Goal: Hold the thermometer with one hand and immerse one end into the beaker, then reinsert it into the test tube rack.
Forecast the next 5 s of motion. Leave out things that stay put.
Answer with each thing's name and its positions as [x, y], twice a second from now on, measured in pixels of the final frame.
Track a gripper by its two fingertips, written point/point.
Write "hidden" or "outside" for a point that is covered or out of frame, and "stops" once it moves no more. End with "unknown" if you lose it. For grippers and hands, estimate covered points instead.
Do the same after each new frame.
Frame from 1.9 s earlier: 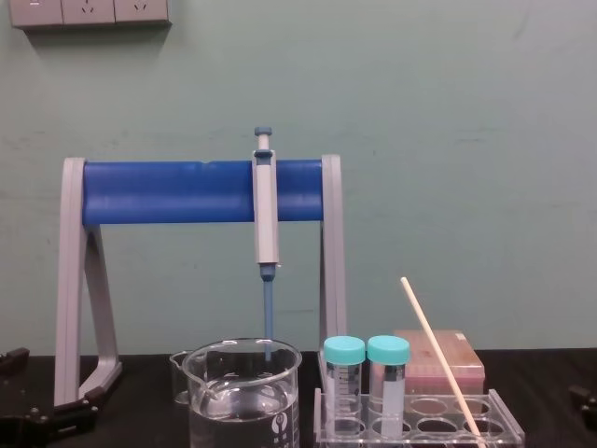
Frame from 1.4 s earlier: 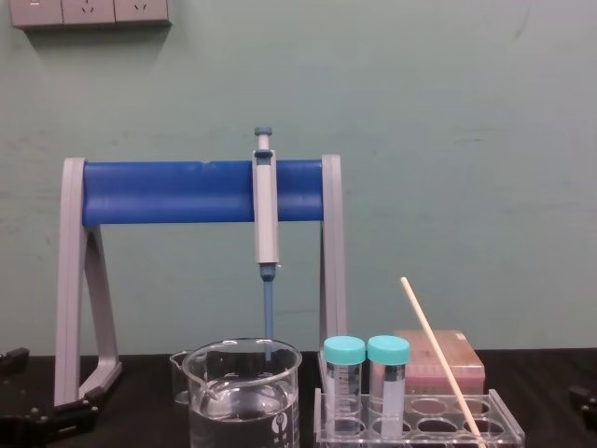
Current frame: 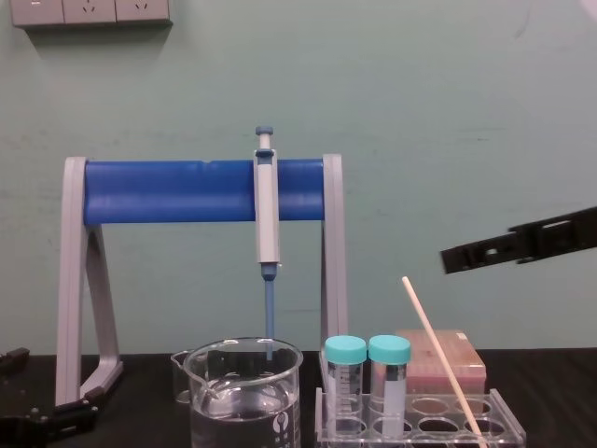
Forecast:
white thermometer rod: [451, 381] [451, 381] [451, 381] [451, 381] [451, 381] [451, 381] [451, 381] [451, 381] [454, 381] [459, 382] [464, 382]
right gripper: [446, 262]/[451, 259] [430, 293]/[443, 287] [418, 319]/[436, 310] [413, 321]/[434, 312] [409, 321]/[432, 312] [406, 323]/[430, 314] [405, 326]/[429, 317] [406, 327]/[430, 317] [410, 325]/[432, 317] [422, 322]/[436, 315] [433, 318]/[440, 314]

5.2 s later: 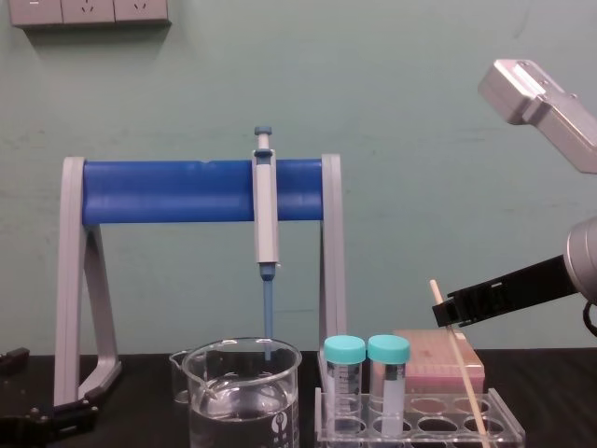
white thermometer rod: [466, 383] [466, 370] [465, 357] [465, 343] [477, 315] [483, 283] [499, 228] [492, 206] [456, 179] [431, 168] [414, 159]
right gripper: [437, 316]/[442, 314] [439, 299]/[444, 296] [441, 281]/[446, 279] [442, 263]/[448, 261] [461, 231]/[467, 230] [475, 195]/[481, 194] [493, 137]/[500, 138] [488, 113]/[494, 115] [453, 84]/[459, 86] [426, 72]/[432, 74] [407, 60]/[414, 62]

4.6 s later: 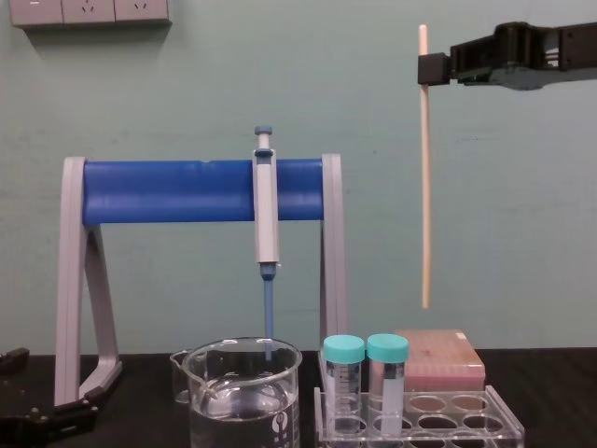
white thermometer rod: [426, 167] [410, 157] [390, 150] [378, 153] [381, 163] [392, 169] [349, 160] [298, 188] [260, 226] [245, 255] [240, 276]
right gripper: [421, 70]/[427, 72] [404, 58]/[410, 60] [383, 50]/[390, 52] [371, 52]/[378, 54] [374, 61]/[380, 62] [384, 67]/[391, 69] [345, 61]/[351, 63] [291, 96]/[297, 97] [251, 141]/[258, 142] [235, 172]/[242, 172] [229, 193]/[235, 192]

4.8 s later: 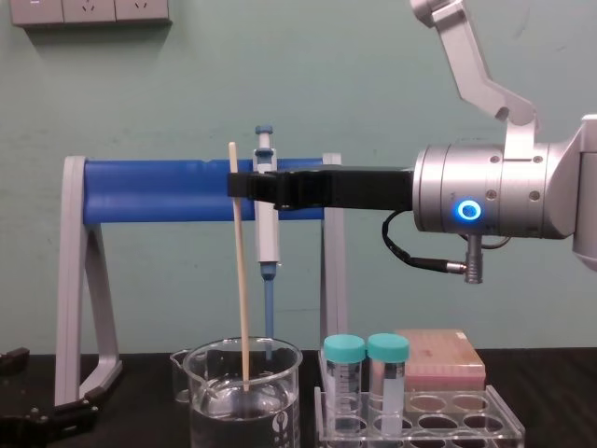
white thermometer rod: [241, 268] [239, 288] [238, 304] [239, 311] [240, 317] stops
right gripper: [230, 185]/[237, 184] [227, 205]/[233, 203] [225, 220]/[231, 218] [225, 227]/[232, 224] [226, 233]/[232, 231] stops

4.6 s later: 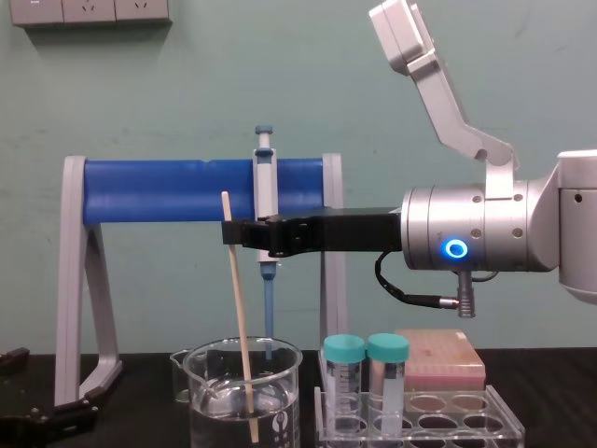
white thermometer rod: [240, 317] [240, 317] [240, 317] [240, 317] [239, 314] [239, 311] [239, 291] [250, 230] [309, 170] [380, 160] [452, 220]
right gripper: [226, 233]/[232, 231] [226, 233]/[232, 231] [226, 233]/[232, 231] [226, 233]/[232, 230] [225, 231]/[231, 228] [224, 228]/[231, 226] [225, 210]/[232, 208] [240, 147]/[246, 147] [303, 80]/[309, 82] [375, 66]/[381, 67] [444, 128]/[451, 128]

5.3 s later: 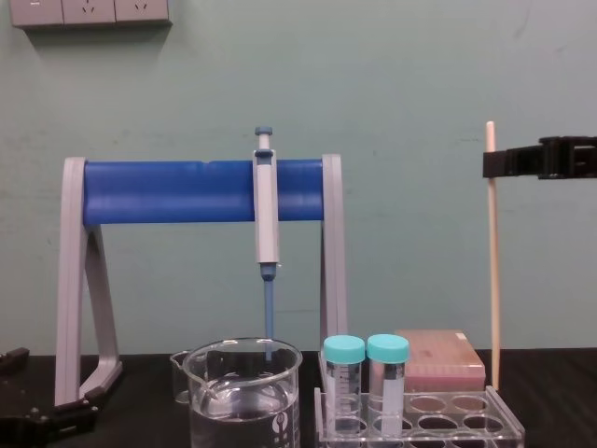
white thermometer rod: [494, 256] [478, 281] [471, 309] [471, 337] [466, 356] [467, 363] [469, 362] [471, 372] [471, 379] stops
right gripper: [486, 165]/[493, 164] [468, 191]/[474, 191] [458, 222]/[465, 220] [456, 254]/[463, 252] [451, 276]/[458, 274] [451, 284]/[458, 282] [441, 285]/[462, 280] [429, 287]/[469, 277] [430, 272]/[481, 261] [453, 272]/[492, 262] [486, 290]/[501, 281]

